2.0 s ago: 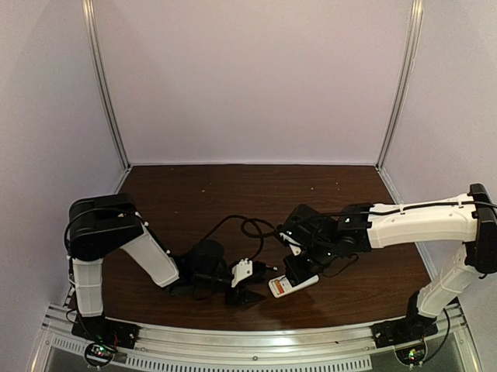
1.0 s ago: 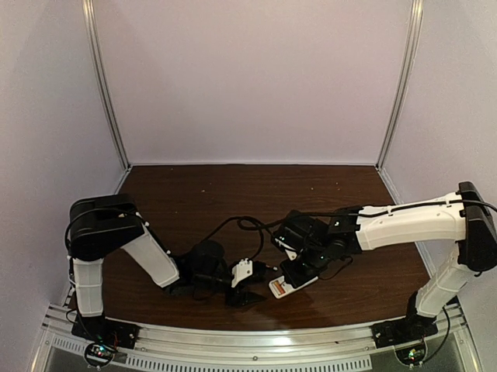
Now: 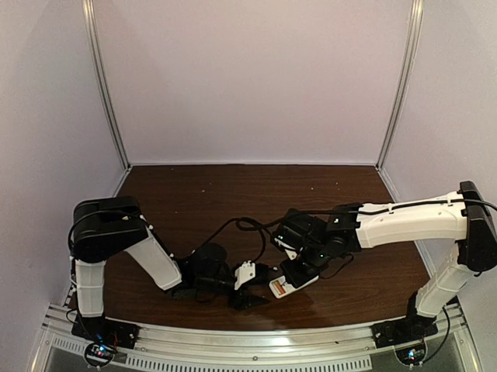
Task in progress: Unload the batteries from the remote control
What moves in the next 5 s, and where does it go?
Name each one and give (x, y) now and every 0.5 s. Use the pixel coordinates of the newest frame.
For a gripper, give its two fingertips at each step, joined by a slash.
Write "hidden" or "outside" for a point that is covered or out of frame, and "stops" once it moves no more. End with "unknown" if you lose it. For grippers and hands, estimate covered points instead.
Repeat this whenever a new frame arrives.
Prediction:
white remote control: (294, 282) (293, 281) (294, 281) (294, 281) (294, 281) (293, 280) (286, 279) (278, 279) (270, 278) stops
orange battery: (280, 288) (279, 288) (280, 289) (275, 295) (268, 301) stops
clear-handled screwdriver: (293, 274) (294, 276) (297, 276) (300, 278) (301, 280) (300, 281) (293, 280) (281, 272) (267, 260) (268, 239) (295, 225)
left gripper: (270, 301)/(270, 269) (273, 296)/(276, 271) (274, 295)/(276, 271) (274, 294)/(276, 271) (275, 294)/(276, 270) (274, 294)/(274, 269) (268, 294)/(266, 266) (261, 289)/(255, 261) (253, 282)/(241, 253) (244, 269)/(227, 241) (233, 255)/(210, 230)
right gripper: (291, 285)/(285, 276) (293, 288)/(287, 278) (294, 288)/(289, 279) (294, 288)/(290, 280) (294, 289)/(290, 281) (293, 290)/(290, 281) (285, 288)/(283, 280) (273, 280)/(271, 273) (259, 267)/(257, 261) (259, 244)/(258, 238) (287, 228)/(289, 222)

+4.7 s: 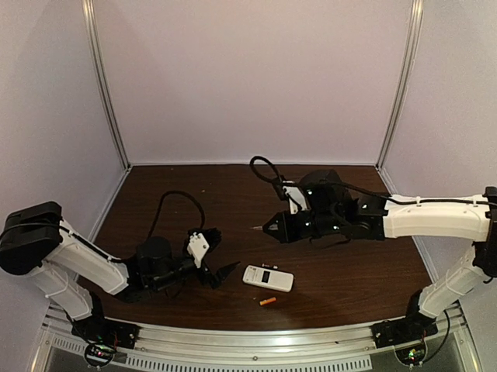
clear-handled screwdriver: (274, 227) (313, 223) (313, 240) (301, 252) (288, 258) stops
left gripper: (240, 261)/(220, 234) (226, 250)/(200, 226) (221, 249)/(193, 226) (216, 249)/(188, 227) (213, 249)/(185, 227) (213, 249)/(185, 226) (213, 249)/(185, 226) (208, 242)/(178, 220) (195, 223)/(162, 201) (170, 200)/(132, 177) (147, 189)/(116, 168)
right gripper: (264, 231)/(264, 225) (307, 226)/(311, 219) (309, 242)/(314, 238) (298, 254)/(304, 251) (285, 259)/(292, 256) (282, 260)/(290, 257) (279, 253)/(290, 250) (282, 231)/(296, 228) (303, 203)/(316, 201) (321, 178)/(335, 179) (329, 182)/(343, 184)

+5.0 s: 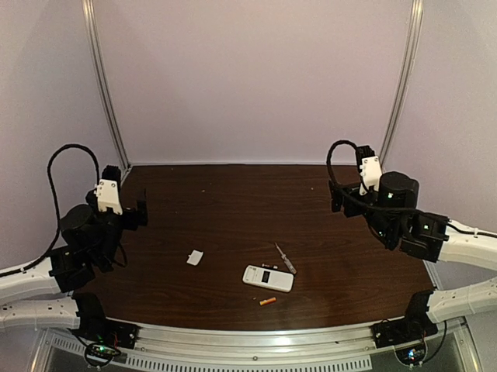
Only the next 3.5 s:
left gripper: (145, 188)/(115, 167) (140, 210)/(121, 183) (137, 206)/(118, 182) (135, 200)/(115, 181) (138, 198)/(116, 179) stops
right gripper: (330, 183)/(344, 184) (328, 193)/(341, 188) (347, 195)/(359, 192) (360, 197)/(372, 196) (361, 199)/(373, 201) stops

